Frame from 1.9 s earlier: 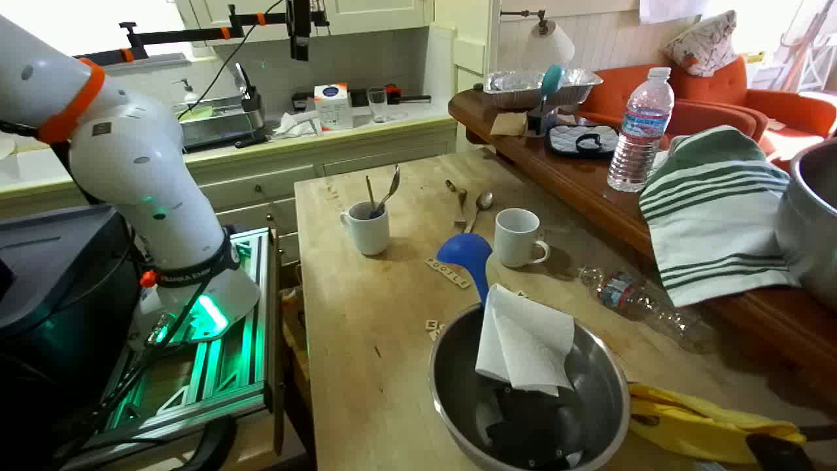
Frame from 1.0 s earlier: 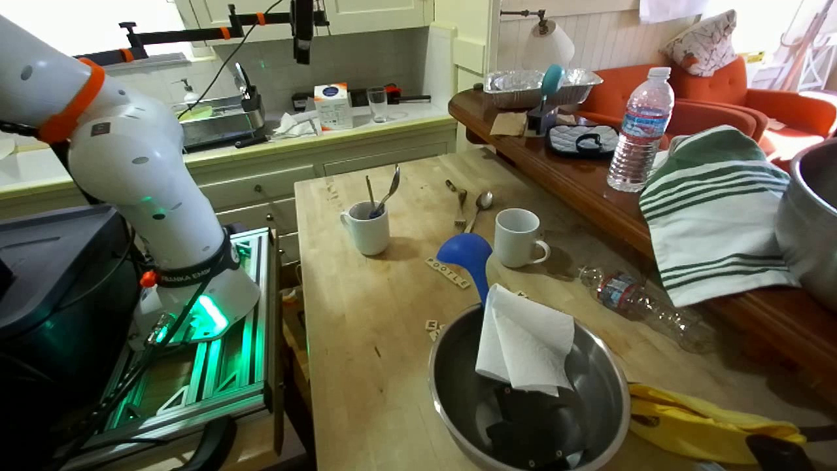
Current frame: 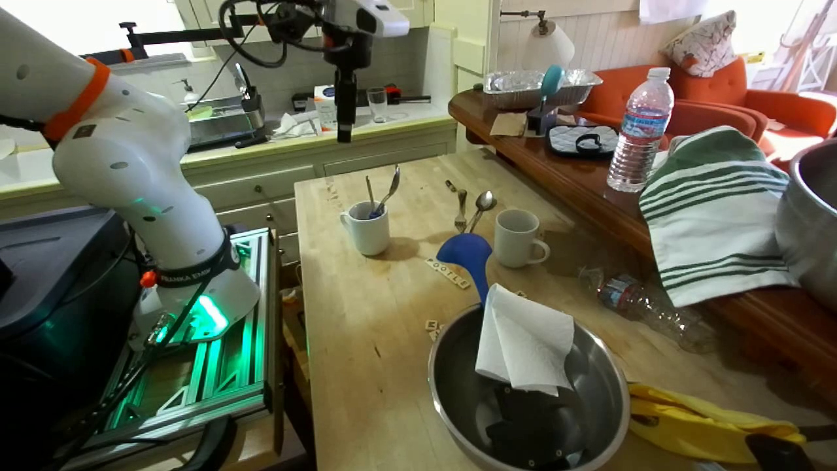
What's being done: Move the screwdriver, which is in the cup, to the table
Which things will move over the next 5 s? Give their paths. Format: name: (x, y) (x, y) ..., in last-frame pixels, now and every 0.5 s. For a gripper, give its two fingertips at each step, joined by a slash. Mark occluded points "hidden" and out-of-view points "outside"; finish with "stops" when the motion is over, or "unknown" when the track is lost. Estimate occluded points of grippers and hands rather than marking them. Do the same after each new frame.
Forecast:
gripper: (344, 143)/(342, 121) (337, 174)/(334, 147) (360, 172)/(354, 146) (366, 180)/(357, 155) (372, 193)/(365, 174) (376, 197)/(370, 177) (373, 192)/(369, 178) (367, 185)/(365, 178) (360, 182)/(359, 176) (360, 182)/(359, 176) (351, 177)/(349, 170)

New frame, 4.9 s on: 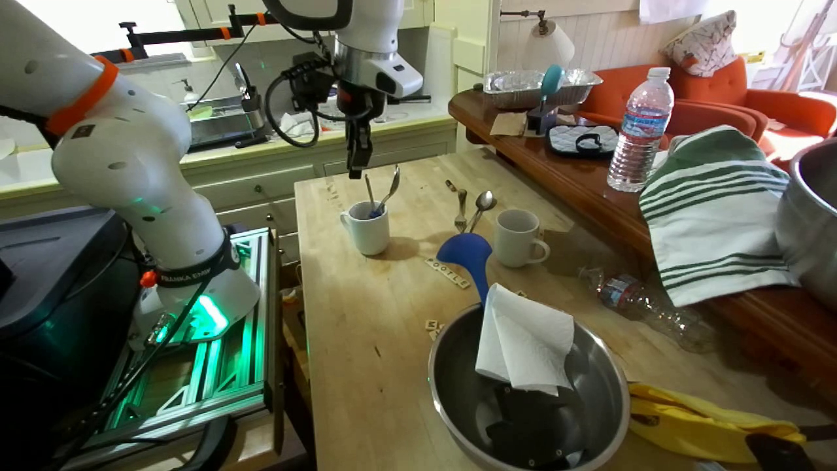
black and yellow screwdriver: (374, 212) (374, 212) (374, 212) (374, 212) (375, 212) (375, 210) (374, 201) (368, 178) (372, 147) (379, 115) (421, 103)
gripper: (355, 179)/(352, 170) (344, 178)/(342, 171) (353, 184)/(352, 176) (367, 191)/(365, 184) (372, 186)/(371, 183) (372, 182)/(371, 180) (371, 173)/(370, 170) (364, 142)/(363, 139) (363, 122)/(363, 119) (369, 90)/(370, 87) (413, 76)/(414, 71)

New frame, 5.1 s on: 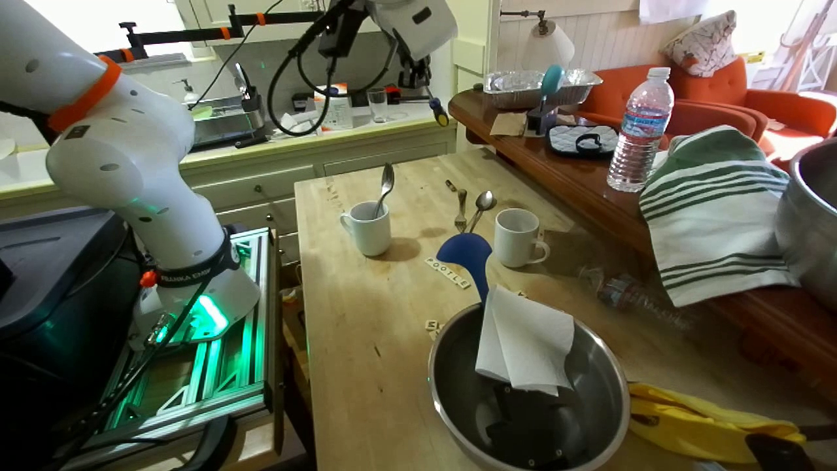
black and yellow screwdriver: (434, 102) (446, 141) (453, 153) (466, 167) (489, 188) (485, 206) (488, 213) (485, 217) stops
gripper: (423, 84)/(423, 80) (434, 131)/(435, 127) (434, 153)/(435, 149) (450, 155)/(453, 152) (464, 182)/(468, 179) (467, 203)/(471, 202) (464, 216)/(468, 216) (457, 228)/(461, 229) (455, 236)/(463, 236) (455, 233)/(470, 233) (435, 193)/(470, 178)

